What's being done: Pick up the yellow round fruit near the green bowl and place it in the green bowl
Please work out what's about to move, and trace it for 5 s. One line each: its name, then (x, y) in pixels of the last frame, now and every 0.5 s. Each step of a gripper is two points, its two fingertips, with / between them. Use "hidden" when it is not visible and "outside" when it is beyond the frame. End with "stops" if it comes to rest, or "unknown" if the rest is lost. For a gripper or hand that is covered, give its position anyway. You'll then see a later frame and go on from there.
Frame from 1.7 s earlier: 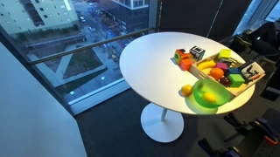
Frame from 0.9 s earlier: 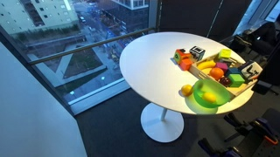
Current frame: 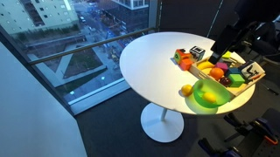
gripper: (230, 52)/(213, 63) (217, 56)/(204, 67) (208, 58)/(200, 70) (206, 58)/(198, 69) (206, 64)/(198, 75) (206, 72)/(199, 84) (206, 78)/(199, 90) (201, 79)/(194, 90) (197, 79)/(190, 91) (192, 76)/(185, 87) (190, 80)/(184, 90)

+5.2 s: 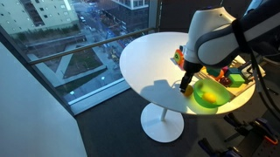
gripper: (189, 81)/(183, 91) (186, 83)/(180, 93) (184, 83)/(178, 93) (184, 84)/(178, 94) (182, 88)/(179, 93) (181, 89)/(180, 89) (181, 86)/(179, 90) (184, 82)/(179, 91) (187, 82)/(182, 92) (189, 83)/(185, 94) (191, 84)/(186, 95)

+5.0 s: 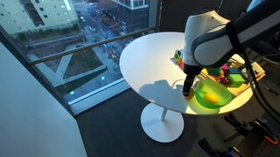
round yellow fruit: (189, 93) (189, 93) (189, 93) (189, 93) (188, 93) (188, 92) (186, 87) (187, 81) (194, 74) (210, 79) (214, 86)
gripper: (191, 84)/(186, 95) (192, 86)/(188, 96) (191, 86)/(187, 96) (190, 86)/(186, 97) (189, 88)/(186, 96) (189, 88)/(186, 96) (187, 82)/(183, 90) (188, 76)/(184, 84) (195, 69)/(192, 78) (210, 73)/(207, 81) (216, 81)/(212, 90)

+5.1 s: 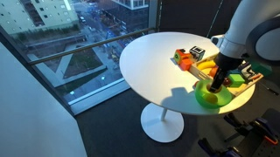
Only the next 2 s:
round yellow fruit: (214, 87) (212, 93) (208, 97) stops
gripper: (215, 82)/(212, 90) (217, 86)/(213, 96) (221, 83)/(217, 95) (234, 72)/(228, 84) (253, 57)/(243, 68)

